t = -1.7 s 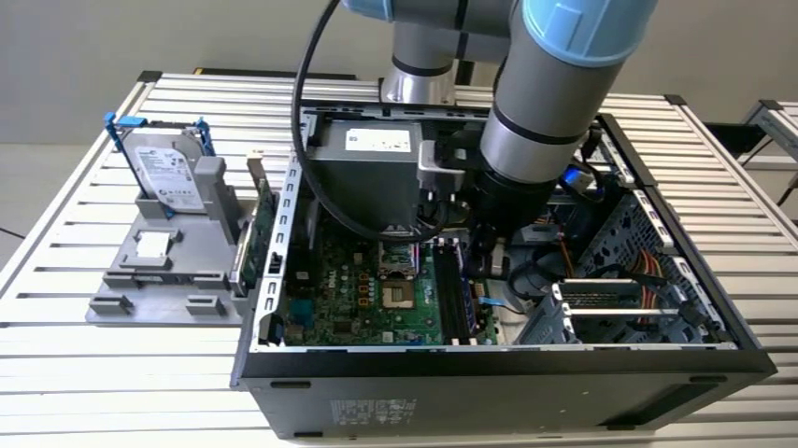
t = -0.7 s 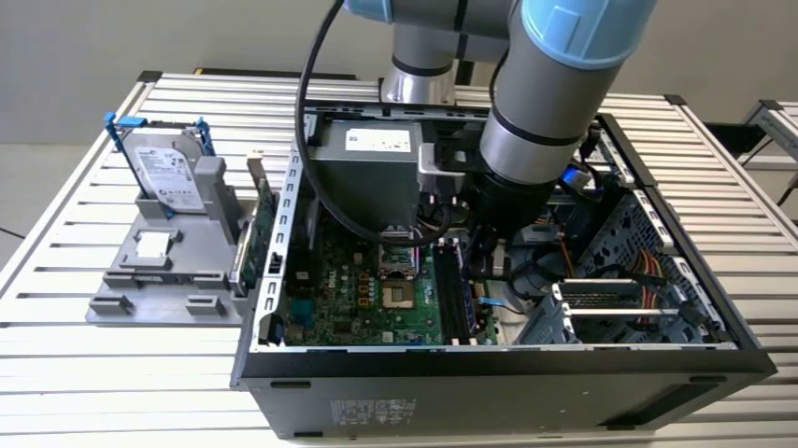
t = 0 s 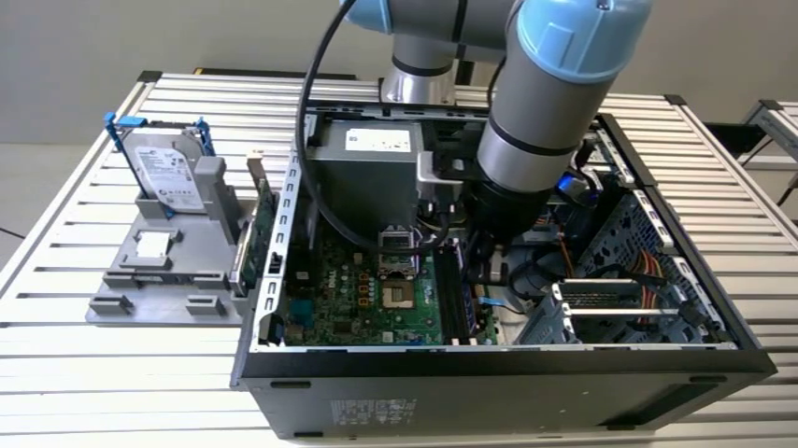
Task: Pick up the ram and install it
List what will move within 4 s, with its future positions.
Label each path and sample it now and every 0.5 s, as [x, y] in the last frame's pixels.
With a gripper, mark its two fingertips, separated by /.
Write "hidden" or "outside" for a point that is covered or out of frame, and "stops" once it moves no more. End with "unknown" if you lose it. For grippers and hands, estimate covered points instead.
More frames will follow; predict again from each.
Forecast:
gripper: [469, 281]/[469, 281] [468, 284]/[468, 284] [467, 285]/[467, 285] [468, 281]/[468, 281] [472, 271]/[472, 271] [477, 259]/[477, 259] [480, 249]/[480, 249] [482, 244]/[482, 244] [483, 243]/[483, 243]

